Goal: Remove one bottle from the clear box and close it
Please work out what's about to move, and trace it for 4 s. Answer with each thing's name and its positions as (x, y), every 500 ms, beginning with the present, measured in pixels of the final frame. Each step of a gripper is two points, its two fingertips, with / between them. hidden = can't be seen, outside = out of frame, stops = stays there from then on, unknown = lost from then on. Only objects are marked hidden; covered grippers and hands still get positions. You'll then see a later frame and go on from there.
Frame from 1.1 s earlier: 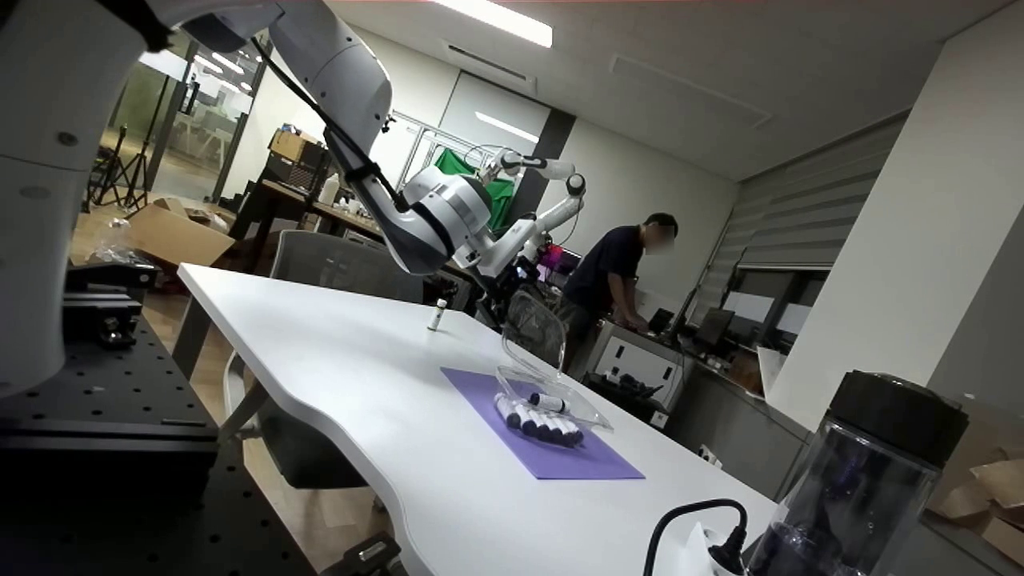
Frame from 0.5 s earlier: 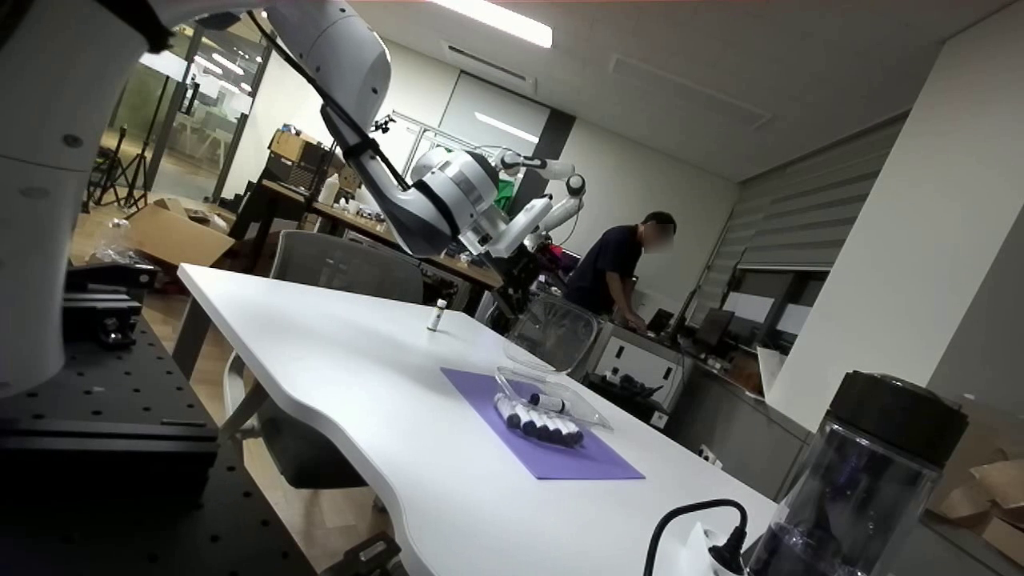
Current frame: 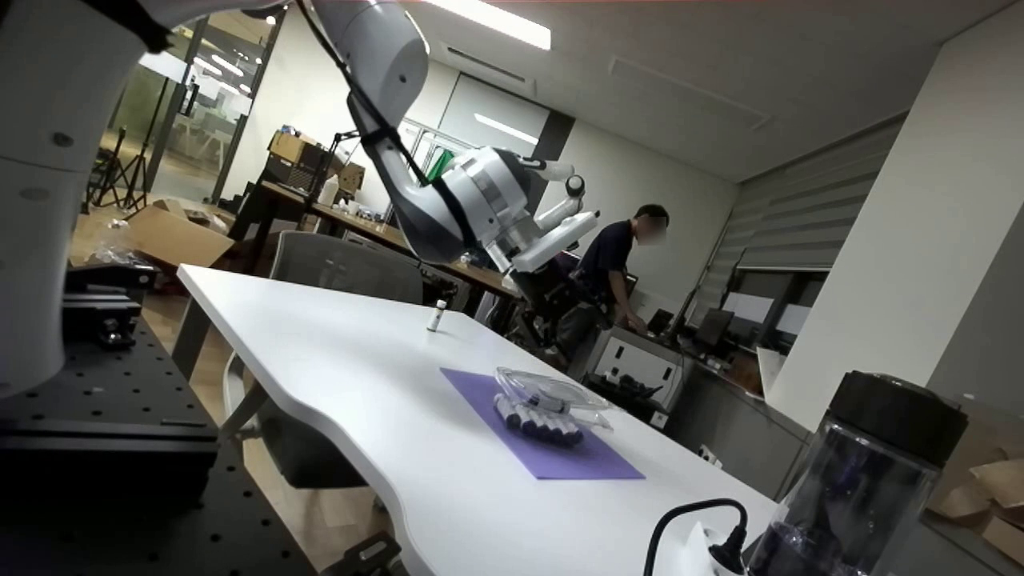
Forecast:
gripper: (604, 326)/(569, 358) (663, 355)/(616, 382) (639, 337)/(591, 351) (574, 305)/(528, 300) (594, 368)/(550, 355) (590, 407)/(549, 391) (574, 406)/(537, 386) (563, 397)/(528, 376) (589, 333)/(554, 319)

